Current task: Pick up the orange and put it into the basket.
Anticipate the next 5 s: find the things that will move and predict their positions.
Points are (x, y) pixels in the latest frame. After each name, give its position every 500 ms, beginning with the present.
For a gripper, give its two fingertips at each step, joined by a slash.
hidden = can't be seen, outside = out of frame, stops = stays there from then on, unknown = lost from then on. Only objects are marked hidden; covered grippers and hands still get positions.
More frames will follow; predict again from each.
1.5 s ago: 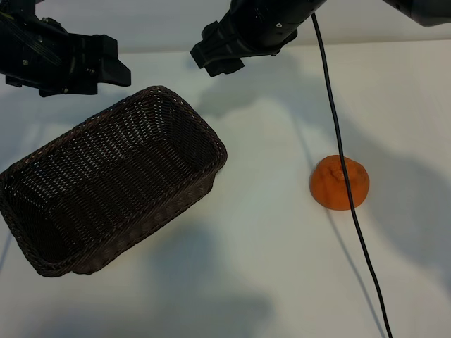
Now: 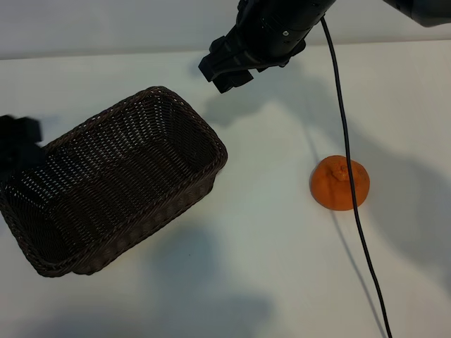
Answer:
dark brown wicker basket: (113, 181) (113, 181) (113, 181) (113, 181) (113, 181) (114, 180) (118, 177) (127, 172) (150, 179) (166, 185) (171, 177)
robot's left gripper: outside/(39, 159) outside outside/(6, 209) outside outside/(22, 227) (20, 239)/(51, 216) (37, 229)/(47, 222) (43, 221)/(51, 214) (65, 217)/(73, 211) (74, 215)/(82, 210) (84, 196)/(91, 192)
robot's right gripper: (220, 86)/(252, 69) (220, 86)/(252, 69) (221, 87)/(252, 70) (222, 89)/(254, 72) (224, 92)/(255, 75) stops

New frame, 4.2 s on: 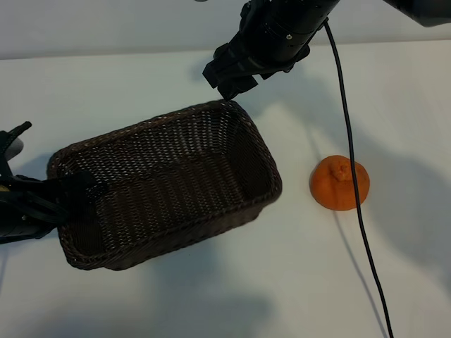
dark brown wicker basket: (164, 185) (167, 184) (174, 170) (180, 156) (181, 150) (181, 144) (181, 143) (185, 147) stops
robot's left gripper: (76, 215)/(84, 211) (76, 207)/(83, 203) (85, 196)/(92, 192) (92, 169)/(99, 166) (99, 150)/(105, 147) (103, 148)/(110, 145) (103, 147)/(110, 144) (100, 153)/(120, 142) (80, 154)/(107, 142) (61, 125)/(90, 114) (42, 93)/(73, 81)
robot's right gripper: (225, 94)/(257, 77) (225, 94)/(257, 77) (225, 94)/(257, 77) (227, 96)/(258, 79) (227, 96)/(258, 79) (227, 96)/(258, 79) (226, 95)/(257, 78) (225, 95)/(257, 78) (225, 95)/(257, 78) (224, 94)/(256, 77) (241, 95)/(271, 77)

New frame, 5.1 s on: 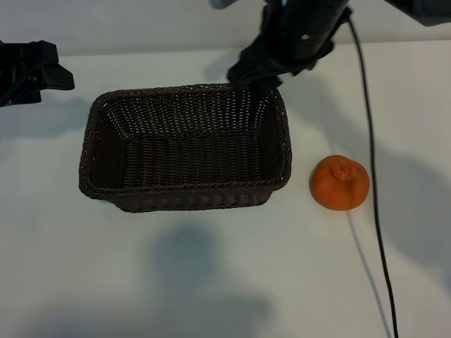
orange: (340, 182) (340, 182) (340, 182) (340, 182) (340, 182) (340, 182) (340, 182) (340, 183) (341, 184) (342, 174) (343, 162)
robot's right gripper: (259, 92)/(290, 73) (327, 66)/(355, 57) (340, 134)/(365, 124) (345, 149)/(372, 138) (335, 175)/(362, 166) (325, 169)/(350, 160) (329, 169)/(354, 159) (330, 170)/(354, 160) (328, 185)/(352, 175) (337, 182)/(342, 180) (339, 167)/(344, 165)

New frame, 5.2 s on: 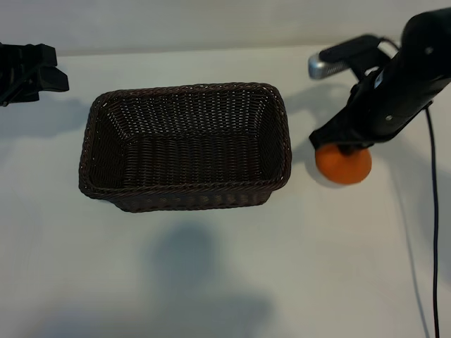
orange: (343, 157) (326, 120) (275, 107) (221, 126) (208, 148) (198, 165) (195, 169) stops
robot's right gripper: (343, 149)/(348, 147) (331, 113)/(336, 112) (276, 99)/(281, 97) (219, 122)/(224, 119) (194, 159)/(197, 156) (191, 162)/(200, 155) (174, 161)/(203, 142) (189, 136)/(218, 119) (217, 102)/(247, 81) (241, 64)/(276, 47) (235, 62)/(268, 48)

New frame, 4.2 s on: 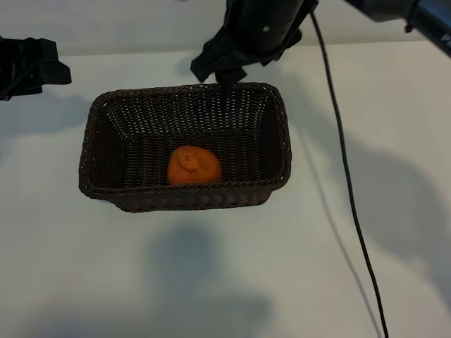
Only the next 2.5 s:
robot's left gripper: (43, 85)/(71, 76) (43, 85)/(71, 76) (43, 85)/(71, 76) (46, 83)/(74, 73) (52, 77)/(79, 67) (52, 77)/(79, 67)
robot's right gripper: (225, 83)/(258, 63) (241, 60)/(275, 44) (233, 64)/(266, 49) (230, 76)/(260, 61) (224, 89)/(254, 75) (224, 89)/(254, 75)

